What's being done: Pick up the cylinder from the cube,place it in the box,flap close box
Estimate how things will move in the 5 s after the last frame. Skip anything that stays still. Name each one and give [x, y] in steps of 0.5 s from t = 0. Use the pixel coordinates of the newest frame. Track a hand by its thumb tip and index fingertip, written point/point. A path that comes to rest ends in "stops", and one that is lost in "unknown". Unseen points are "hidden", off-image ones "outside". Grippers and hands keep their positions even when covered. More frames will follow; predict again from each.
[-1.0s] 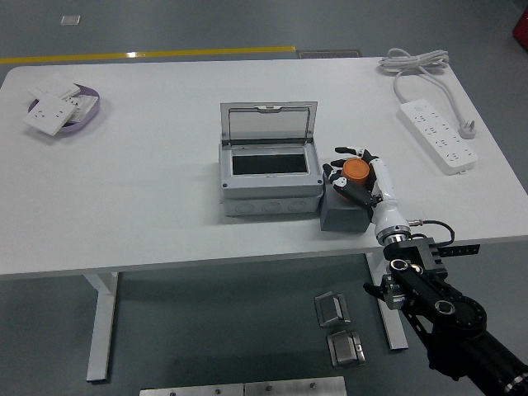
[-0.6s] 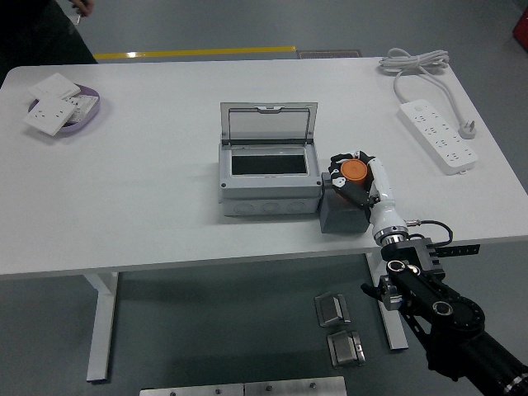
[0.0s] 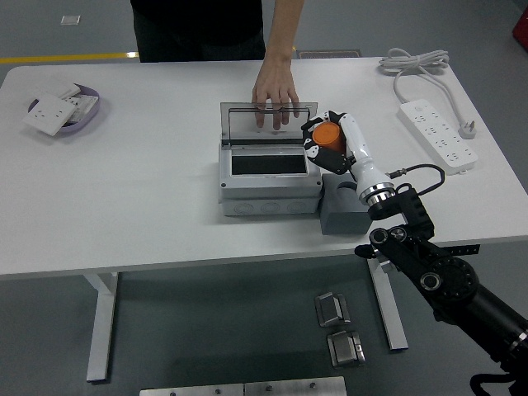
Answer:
orange cylinder: [330, 138] [280, 132] [276, 152] [279, 155] [281, 164] [282, 169] stops
transparent hinged box lid: [268, 123] [268, 123] [268, 123] [268, 123] [268, 123] [268, 123] [268, 123] [268, 125] [267, 134] [266, 142] [265, 153]
white and black robot hand: [306, 144]/[303, 128] [262, 147]/[255, 134] [259, 166]/[251, 155] [257, 165]/[249, 144] [251, 152]/[249, 128] [249, 114]/[249, 93] [262, 97]/[264, 78] [268, 124]/[269, 105] [260, 142]/[258, 121] [263, 155]/[259, 133] [267, 171]/[258, 146]

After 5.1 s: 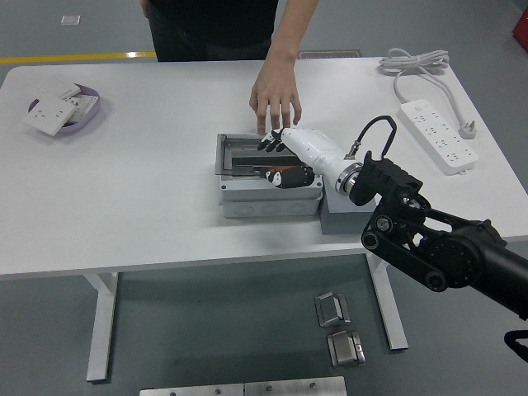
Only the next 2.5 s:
white and black robot hand: [267, 174]/[258, 148] [303, 131]/[303, 109] [363, 106]/[369, 87] [408, 101]/[414, 85] [425, 103]/[430, 90] [426, 105]/[431, 93]
human hand: [252, 110]/[262, 134] [123, 78]/[132, 87] outside outside outside outside

